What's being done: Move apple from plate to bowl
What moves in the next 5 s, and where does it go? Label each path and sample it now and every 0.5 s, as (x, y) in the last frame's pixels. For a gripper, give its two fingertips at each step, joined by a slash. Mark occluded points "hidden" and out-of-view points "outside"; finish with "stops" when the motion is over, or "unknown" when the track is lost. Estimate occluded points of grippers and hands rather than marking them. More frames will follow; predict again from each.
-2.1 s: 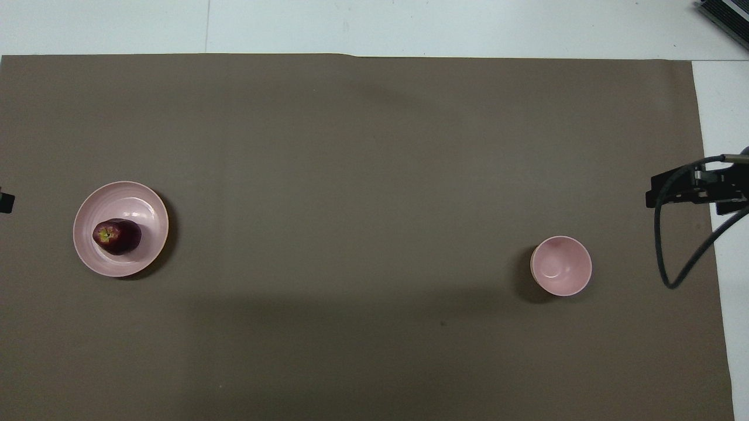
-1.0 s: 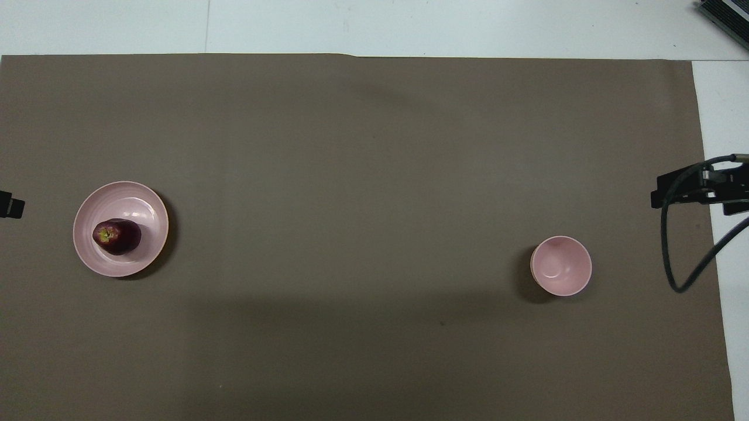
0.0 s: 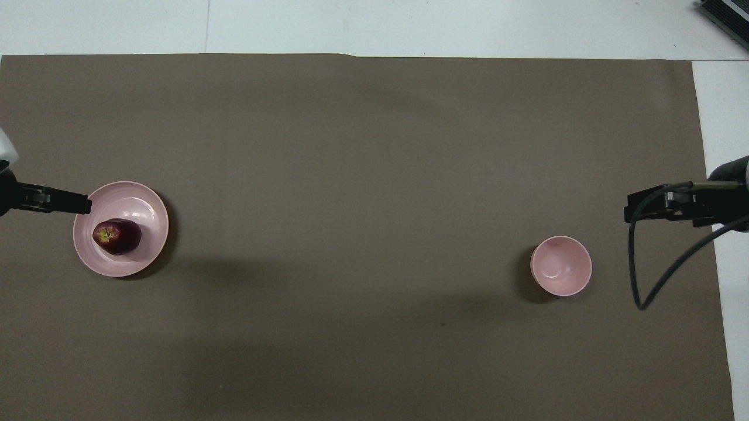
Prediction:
dark red apple: (117, 236) (117, 236) (117, 236) (117, 236) (121, 234) (140, 226) (226, 215) (287, 214) (333, 216) (357, 214) (364, 213)
robot's left gripper: (84, 205)/(27, 199) (98, 216)/(46, 213) (122, 219)/(76, 216) (132, 225)/(94, 223) (129, 224)/(101, 222) (152, 212)/(125, 211) (235, 200)/(213, 202) (301, 197)/(279, 199) (349, 204)/(324, 203) (367, 200)/(342, 200) (374, 196)/(348, 196)
robot's right gripper: (693, 219)/(629, 215) (650, 222)/(591, 218) (616, 226)/(560, 216) (576, 235)/(524, 219) (534, 259)/(485, 234) (485, 269)/(449, 230) (439, 259)/(411, 214) (401, 249)/(380, 201) (391, 232)/(375, 182) (386, 229)/(371, 181) (376, 236)/(359, 189)

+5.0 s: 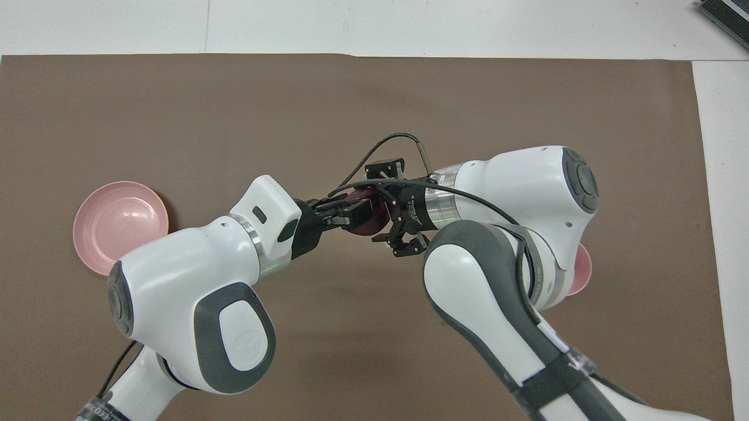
dark red apple: (365, 213) (367, 213) (375, 214) (410, 221) (476, 231) (544, 236) (570, 255) (561, 262) (557, 267) stops
robot's left gripper: (374, 196)/(348, 196) (374, 196)/(348, 197) (372, 191)/(334, 194) (341, 192)/(303, 193) (229, 183)/(181, 176) (96, 176)/(31, 169) (6, 187)/outside (30, 192)/outside (28, 197)/outside (16, 198)/outside (17, 198)/outside
robot's right gripper: (375, 236)/(359, 189) (372, 228)/(360, 193) (374, 232)/(361, 197) (414, 229)/(392, 199) (490, 225)/(457, 212) (561, 216)/(524, 218) (583, 245)/(550, 248) (573, 259)/(539, 262) (606, 233)/(558, 235) (653, 203)/(597, 202) (692, 202)/(629, 199)

